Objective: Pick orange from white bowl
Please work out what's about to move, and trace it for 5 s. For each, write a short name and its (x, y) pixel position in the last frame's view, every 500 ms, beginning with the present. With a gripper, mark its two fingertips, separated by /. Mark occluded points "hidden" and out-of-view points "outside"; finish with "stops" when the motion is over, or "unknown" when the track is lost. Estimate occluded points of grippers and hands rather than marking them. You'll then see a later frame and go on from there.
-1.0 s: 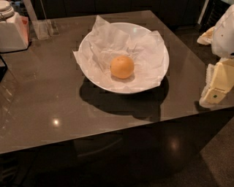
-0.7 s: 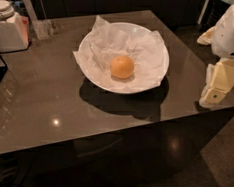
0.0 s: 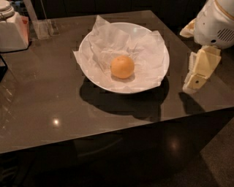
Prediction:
robot gripper: (188, 91)/(181, 34) (179, 87)/(172, 34) (167, 82)/(160, 33) (156, 79)/(149, 34) (152, 79)/(144, 38) (147, 78)/(139, 42) (139, 79)/(131, 46) (133, 78)/(125, 49) (130, 79)/(123, 52) (127, 81)/(121, 56) (124, 82)/(120, 58)

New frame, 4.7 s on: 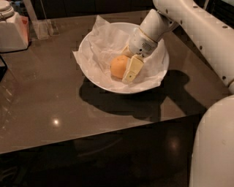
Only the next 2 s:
orange: (122, 67) (121, 68) (120, 68) (125, 65) (131, 61)
robot gripper: (125, 82)/(120, 57) (123, 81)/(120, 58) (121, 81)/(120, 60) (127, 78)/(126, 56) (133, 76)/(131, 51)

